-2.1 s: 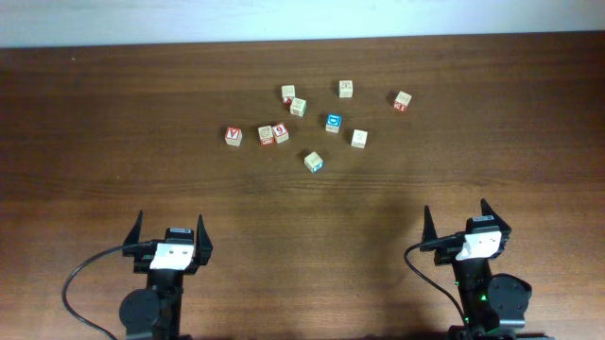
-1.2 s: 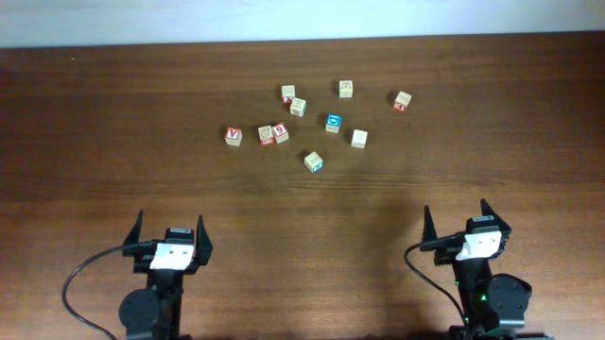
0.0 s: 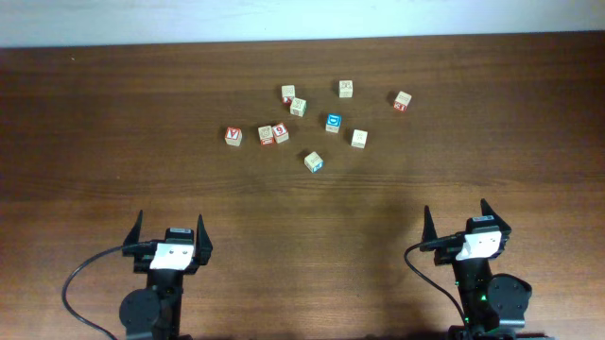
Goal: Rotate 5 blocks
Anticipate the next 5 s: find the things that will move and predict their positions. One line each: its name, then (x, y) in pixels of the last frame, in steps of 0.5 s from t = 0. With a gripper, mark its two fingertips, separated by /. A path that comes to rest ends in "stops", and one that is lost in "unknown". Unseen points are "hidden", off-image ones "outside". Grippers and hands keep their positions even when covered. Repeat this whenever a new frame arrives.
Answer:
plain cream block: (359, 139) (359, 139) (359, 139) (359, 139) (359, 139) (359, 139) (359, 139) (359, 139) (358, 139) (358, 140) (360, 157)
robot's left gripper: (143, 211)/(197, 217) (143, 211)/(197, 217) (143, 211)/(197, 217) (145, 211)/(198, 217) (136, 203)/(195, 206) (137, 136)/(196, 147) (155, 115)/(203, 118) stops
robot's right gripper: (428, 207)/(479, 200) (428, 207)/(479, 200) (428, 207)/(479, 199) (432, 203)/(485, 196) (436, 187)/(497, 170) (418, 128)/(467, 109) (402, 93)/(440, 90) (340, 123)/(368, 126) (344, 126)/(369, 129) (350, 134)/(364, 136) (360, 162)/(372, 163)

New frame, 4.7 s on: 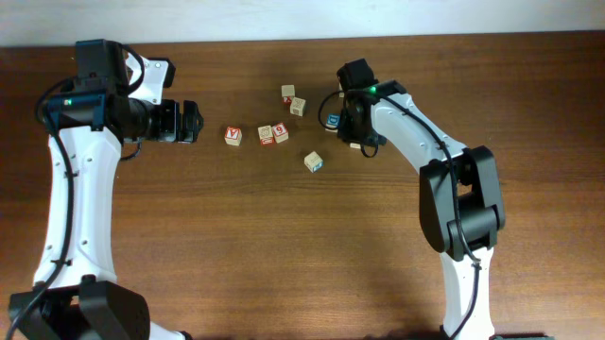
plain cream block: (357, 140) (362, 169) (365, 194) stops
cream block with blue side: (313, 161) (313, 161) (313, 161) (313, 161) (313, 161) (313, 161) hidden hidden (314, 163) (317, 168) (325, 188)
robot's right gripper: (353, 137)/(364, 138) (364, 178)/(376, 178) (355, 188)/(374, 187) (322, 147)/(343, 146) (301, 151)/(320, 157) (304, 157)/(322, 163) (306, 165)/(319, 162) (302, 181)/(325, 176) (302, 158)/(323, 152) (311, 169)/(323, 166) (319, 191)/(331, 190)

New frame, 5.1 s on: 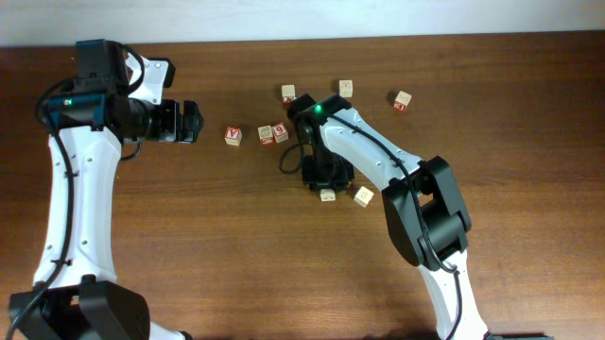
plain cream block: (364, 196) (364, 196) (364, 196) (359, 196) hidden hidden hidden hidden hidden (345, 191) (345, 191)
robot's right gripper: (320, 194)/(333, 193) (318, 170)/(340, 169) (354, 182)/(372, 184) (357, 193)/(372, 196) (341, 186)/(356, 187) (348, 170)/(367, 171) (360, 202)/(363, 202) (345, 207)/(349, 206) (344, 208)/(348, 207) (326, 104)/(356, 100) (313, 114)/(340, 115)

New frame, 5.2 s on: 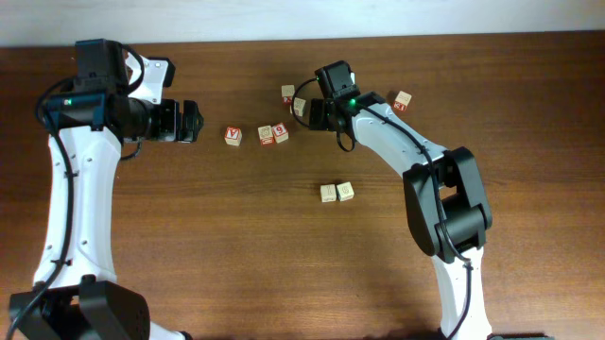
blue D block: hidden hidden (334, 127) hidden hidden hidden hidden (366, 176) (362, 188) stops
robot's right gripper: (316, 116)/(342, 117) (322, 120)/(336, 120) (330, 112)/(346, 112) (324, 122)/(343, 120) (327, 124)/(340, 123) (330, 126)/(338, 126) (358, 136)/(367, 135) (361, 179)/(369, 178) (354, 186)/(371, 183) (373, 90)/(398, 91) (385, 89)/(412, 97)

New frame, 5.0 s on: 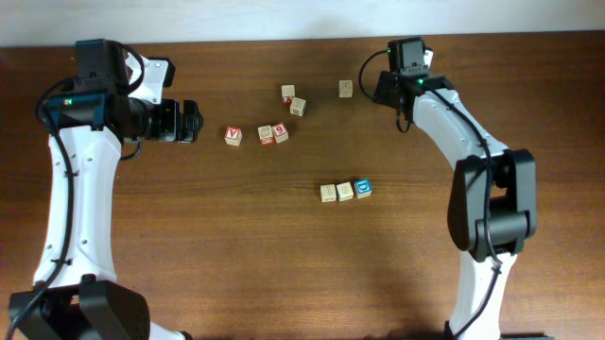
robot's right gripper: (385, 88)/(412, 96) (399, 95)/(415, 100) (398, 102)/(408, 105) (395, 102)/(404, 104) (382, 172)/(392, 172) (378, 193)/(387, 193) (368, 190)/(394, 189) (373, 154)/(401, 152) (386, 187)/(402, 185) (390, 210)/(394, 210) (388, 206)/(388, 206)

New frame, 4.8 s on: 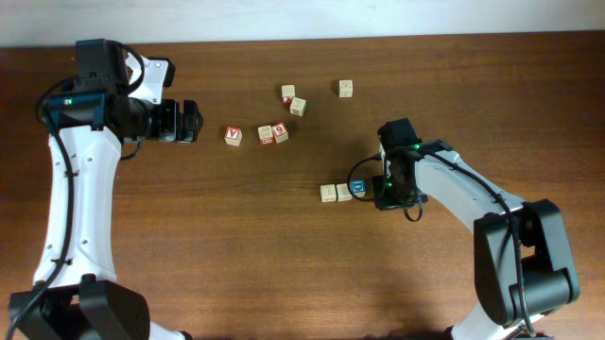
robot's right gripper: (386, 203)/(390, 202) (385, 185)/(387, 184) (370, 175)/(371, 175) (372, 167)/(383, 165) (386, 168)/(390, 168) (400, 187)/(400, 187) (382, 193)/(382, 193) (379, 198)/(379, 198) (359, 160)/(359, 160) (356, 173)/(356, 173) (357, 178)/(357, 178)

